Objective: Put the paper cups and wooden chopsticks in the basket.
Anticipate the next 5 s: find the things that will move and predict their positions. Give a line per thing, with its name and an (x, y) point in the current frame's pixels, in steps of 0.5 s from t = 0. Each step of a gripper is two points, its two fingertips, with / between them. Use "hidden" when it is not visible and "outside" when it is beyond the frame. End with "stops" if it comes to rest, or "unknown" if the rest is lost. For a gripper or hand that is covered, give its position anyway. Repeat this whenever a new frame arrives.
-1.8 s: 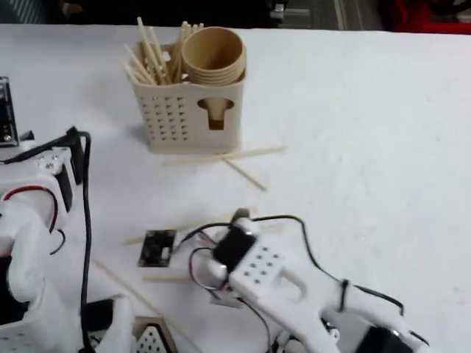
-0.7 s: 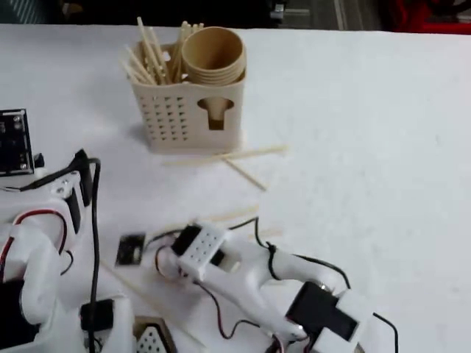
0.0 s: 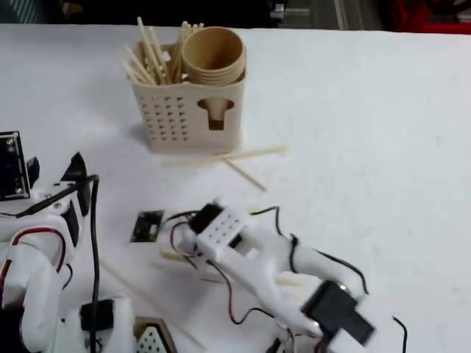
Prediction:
wooden chopstick: (231, 269) hidden (168, 84) (163, 82) (159, 79) stops
wooden chopstick: (230, 266) hidden (165, 85) (163, 82) (162, 79) (166, 78) stops
wooden chopstick: (191, 226) (191, 226) (191, 226) (191, 226) (191, 226) (191, 226) (191, 226) (191, 226) (191, 226) (194, 220) (198, 209)
left gripper: (35, 157)/(78, 152) (37, 161)/(80, 156) (38, 162)/(80, 157) (38, 162)/(81, 158) (38, 163)/(81, 160) (43, 165)/(82, 163) (87, 184)/(118, 194) (140, 199)/(157, 227) (180, 201)/(192, 233) (205, 202)/(212, 226) (209, 203)/(213, 212)
right gripper: (207, 267)/(210, 259) (219, 221)/(224, 214) (166, 94)/(177, 88) (159, 71)/(175, 64) (153, 49)/(173, 40) (228, 76)/(251, 65) (283, 131)/(306, 124) (300, 184)/(321, 180) (308, 203)/(328, 201) (312, 209)/(332, 209) (312, 209)/(332, 209)

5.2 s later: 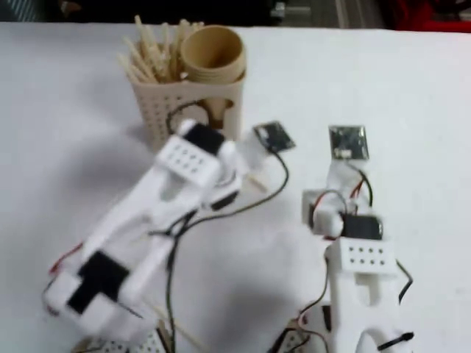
wooden chopstick: (197, 208) (194, 110) hidden (168, 75) (180, 90) (179, 95) (179, 95) (179, 95) (178, 95) (178, 97) (177, 103)
wooden chopstick: (224, 157) (224, 157) (224, 157) (224, 157) (224, 157) (224, 157) (224, 157) (230, 158) (243, 160) (252, 182) (259, 203)
wooden chopstick: (219, 156) (219, 156) (219, 156) (219, 156) (219, 156) (219, 156) (219, 156) (221, 158) (224, 163) (245, 188) (255, 213)
left gripper: (209, 199)/(213, 207) (191, 103)/(199, 108) (153, 63)/(165, 64) (150, 53)/(162, 54) (124, 24)/(158, 27) (121, 91)/(152, 100) (113, 147)/(139, 151) (106, 168)/(126, 169) (107, 176)/(126, 174) stops
right gripper: (312, 209)/(332, 209) (312, 209)/(332, 209) (312, 211)/(332, 211) (312, 210)/(332, 210) (311, 210)/(331, 210) (298, 204)/(319, 199) (271, 180)/(289, 164) (252, 176)/(264, 149) (251, 178)/(262, 155) (271, 209)/(279, 194) (293, 240)/(300, 227)

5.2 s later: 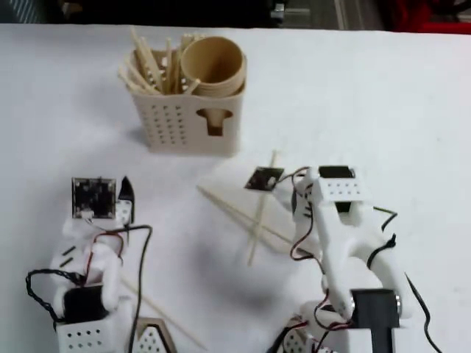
wooden chopstick: (263, 208) (262, 209) (261, 210) (265, 211) (279, 203) (271, 160) (221, 83) (177, 47) (150, 46) (134, 49) (134, 49)
wooden chopstick: (253, 221) (254, 221) (254, 221) (260, 220) (279, 209) (272, 164) (222, 86) (178, 51) (155, 57) (156, 86) (156, 88)
right gripper: (299, 246)/(306, 232) (269, 237)/(291, 215) (240, 228)/(275, 199) (254, 221)/(271, 209) (278, 211)/(287, 204) (271, 171)/(280, 166) (216, 84)/(228, 82) (170, 42)/(182, 40) (152, 49)/(165, 45) (187, 93)/(205, 83) (267, 155)/(284, 149)

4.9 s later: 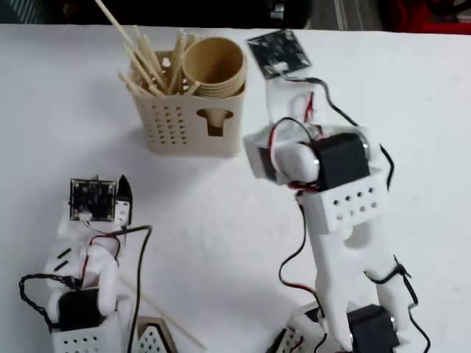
left gripper: (97, 175)/(123, 174) (108, 183)/(133, 194) (116, 208)/(137, 239) (120, 228)/(135, 258) (123, 249)/(133, 277) (121, 246)/(129, 270) (112, 210)/(121, 223) (90, 197)/(99, 205) (64, 190)/(74, 194) (38, 184)/(49, 184) (38, 183)/(49, 183)
right gripper: (259, 146)/(276, 140) (291, 184)/(308, 180) (291, 205)/(308, 201) (292, 207)/(309, 203) (292, 208)/(309, 204) (292, 208)/(309, 204) (292, 206)/(308, 202) (260, 242)/(275, 232) (220, 287)/(234, 271) (181, 332)/(192, 309) (169, 323)/(178, 305)

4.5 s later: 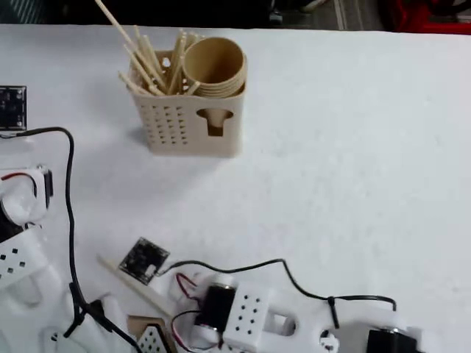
wooden chopstick: (134, 49) (134, 49) (134, 49) (134, 49) (134, 49) (134, 49) (134, 49) (134, 49) (134, 49) (130, 47) (125, 45)
wooden chopstick: (152, 301) (152, 302) (152, 302) (154, 294) (164, 250) (173, 206) (173, 116) (163, 59) (163, 45) (166, 65) (169, 94)
left gripper: (38, 184)/(49, 184) (38, 183)/(49, 183) (38, 183)/(49, 183) (39, 182)/(49, 182) (42, 181)/(53, 181) (45, 180)/(56, 180) (79, 176)/(91, 177) (105, 173)/(117, 172) (114, 180)/(126, 179) (118, 184)/(129, 183) (119, 184)/(130, 183)
right gripper: (181, 332)/(192, 309) (169, 323)/(178, 305) (157, 315)/(164, 302) (151, 300)/(156, 292) (165, 263)/(171, 256) (179, 226)/(187, 220) (176, 153)/(188, 150) (158, 73)/(170, 70) (158, 45)/(169, 44) (169, 60)/(178, 57) (188, 103)/(195, 95)

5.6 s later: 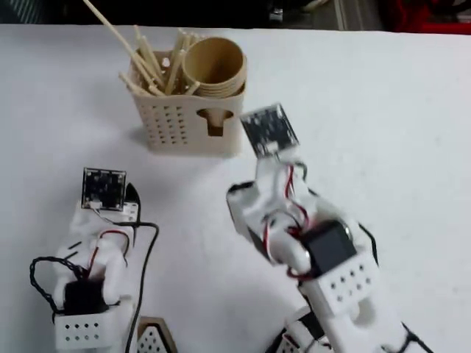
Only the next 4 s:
left gripper: (119, 184)/(130, 183) (119, 184)/(130, 183) (125, 189)/(136, 189) (131, 194)/(142, 194) (136, 203)/(147, 203) (137, 226)/(147, 227) (137, 240)/(147, 241) stops
right gripper: (227, 193)/(233, 185) (244, 214)/(252, 211) (249, 226)/(256, 222) (254, 237)/(261, 232) (260, 247)/(266, 241) (267, 248)/(273, 243) (271, 249)/(277, 245) stops

